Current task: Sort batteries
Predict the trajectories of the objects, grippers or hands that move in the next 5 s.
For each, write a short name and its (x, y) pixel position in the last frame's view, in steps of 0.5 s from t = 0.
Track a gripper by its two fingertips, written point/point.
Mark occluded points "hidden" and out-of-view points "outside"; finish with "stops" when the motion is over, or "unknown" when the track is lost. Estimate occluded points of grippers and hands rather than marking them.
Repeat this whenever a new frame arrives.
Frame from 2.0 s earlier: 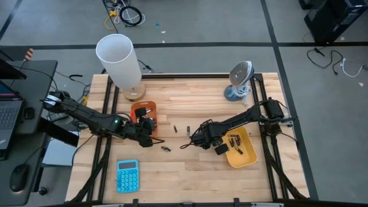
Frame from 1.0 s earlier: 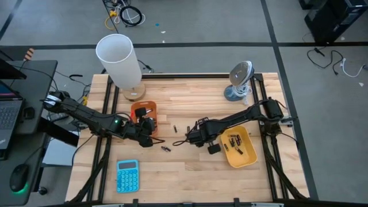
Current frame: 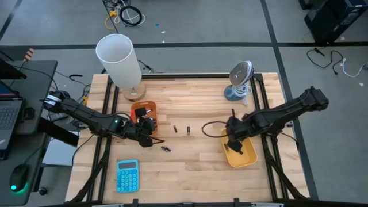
robot's right gripper: (235, 136)/(235, 136) (237, 144)/(237, 144) (238, 148)/(238, 148) (237, 147)/(238, 147) (237, 147)/(238, 147) (236, 147)/(238, 146) (234, 147)/(236, 146) (214, 134)/(215, 133) (195, 121)/(195, 120) (185, 122)/(186, 120) (184, 123)/(186, 122)

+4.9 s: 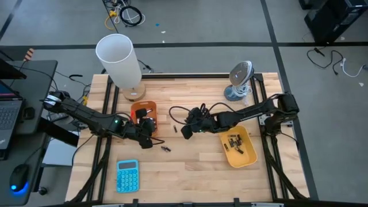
robot's right gripper: (185, 121)/(186, 120) (190, 124)/(191, 123) (189, 127)/(192, 125) (187, 129)/(191, 125) (186, 130)/(190, 127) (188, 130)/(190, 128) (189, 130)/(190, 129) (187, 128)/(188, 128) (187, 139)/(188, 136) (189, 140)/(192, 133) (192, 138)/(195, 132)

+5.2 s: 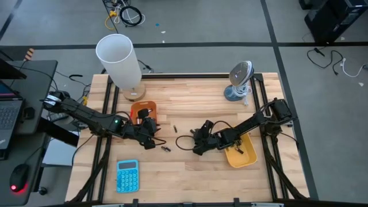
robot's left gripper: (160, 125)/(160, 128) (160, 125)/(160, 128) (160, 125)/(160, 128) (160, 125)/(160, 128) (160, 126)/(160, 128) (160, 125)/(160, 127) (160, 123)/(160, 126) (159, 120)/(160, 123) stops
robot's right gripper: (192, 137)/(195, 131) (192, 136)/(194, 132) (194, 135)/(194, 134) (192, 134)/(192, 133) (194, 130)/(194, 129) (217, 132)/(217, 131) (233, 138)/(234, 137) (241, 145)/(242, 144) (247, 155)/(248, 155) stops

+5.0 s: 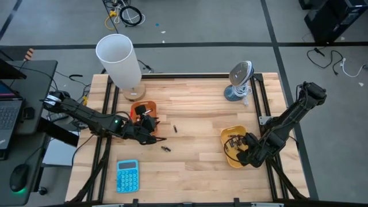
thin black battery: (175, 129) (175, 129) (175, 129) hidden hidden hidden (175, 129) (175, 129) (175, 129) (174, 129) (183, 131)
robot's right gripper: (247, 158)/(250, 157) (229, 145)/(229, 144) (200, 125)/(200, 125) (181, 118)/(181, 118) (174, 121)/(174, 121) (172, 128)/(173, 125) (174, 130)/(176, 125) (176, 132)/(178, 127) (177, 131)/(178, 129) stops

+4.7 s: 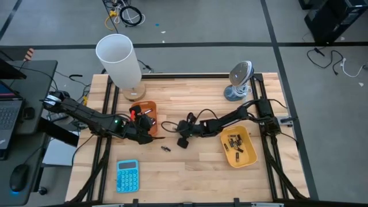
thin black battery: (174, 129) (189, 131) (203, 133) (215, 135) hidden hidden hidden hidden (236, 150) stops
robot's right gripper: (177, 131)/(177, 131) (180, 129)/(181, 129) (200, 131)/(200, 130) (221, 140)/(222, 139) (242, 143)/(242, 143) (241, 143)/(241, 142) (240, 144)/(241, 141) (230, 146)/(232, 143) (210, 134)/(211, 130) (194, 131)/(195, 127) (177, 134)/(178, 130)

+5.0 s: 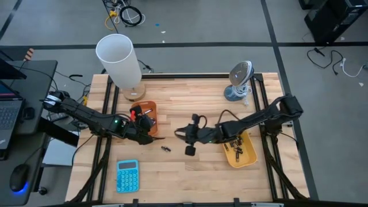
thin black battery: (167, 149) (167, 149) (167, 149) (167, 149) (167, 149) (167, 149) (166, 149) (172, 149) (188, 145) (194, 144) (194, 144)
thin black battery: (164, 149) (164, 149) (164, 149) (164, 149) (164, 149) (163, 150) (162, 152) (158, 163) (156, 172) (154, 179) (152, 182)
robot's left gripper: (152, 119)/(153, 122) (152, 123)/(153, 126) (152, 123)/(153, 126) (152, 123)/(153, 126) (152, 123)/(153, 126) (153, 123)/(153, 126) (152, 123)/(153, 126) (152, 123)/(153, 126) (147, 147)/(147, 150) (142, 181)/(141, 182) (147, 189)/(147, 189)
robot's right gripper: (177, 134)/(178, 130) (172, 146)/(173, 142) (169, 153)/(170, 148) (169, 152)/(170, 146) (169, 153)/(170, 147) (169, 153)/(170, 149) (170, 152)/(170, 152) (174, 150)/(174, 150) (193, 146)/(193, 146) (199, 146)/(199, 146) (199, 147)/(199, 147)

